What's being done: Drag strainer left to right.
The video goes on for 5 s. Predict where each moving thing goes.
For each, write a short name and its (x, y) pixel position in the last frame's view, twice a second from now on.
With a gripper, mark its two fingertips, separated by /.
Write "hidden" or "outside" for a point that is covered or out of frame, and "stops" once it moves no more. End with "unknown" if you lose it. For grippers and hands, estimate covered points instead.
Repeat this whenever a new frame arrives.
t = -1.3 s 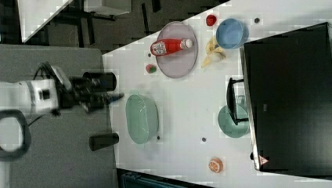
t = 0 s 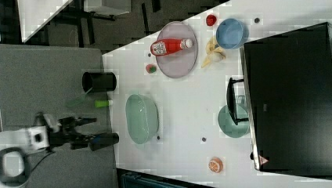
green oval strainer: (142, 119) (142, 119) (142, 119) (142, 119) (144, 119) (148, 119) (160, 118) (174, 117) (184, 117) (190, 117) (195, 116)
robot gripper: (96, 120)/(100, 138) (113, 119)/(118, 135) (130, 114)/(134, 131) (146, 108)/(148, 126) (149, 107)/(150, 127) (154, 106)/(155, 128) (167, 105)/(167, 128) (183, 103)/(182, 128) (193, 102)/(193, 127) (197, 101)/(198, 125) (197, 99)/(202, 122)

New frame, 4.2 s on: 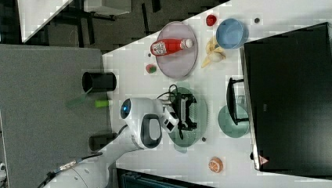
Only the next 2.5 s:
green oval strainer: (187, 117) (192, 117) (197, 116) stops
robot gripper: (196, 101)/(196, 127) (197, 100)/(200, 124) (197, 99)/(203, 121) (175, 103)/(182, 125) (136, 110)/(146, 135) (106, 116)/(116, 143)

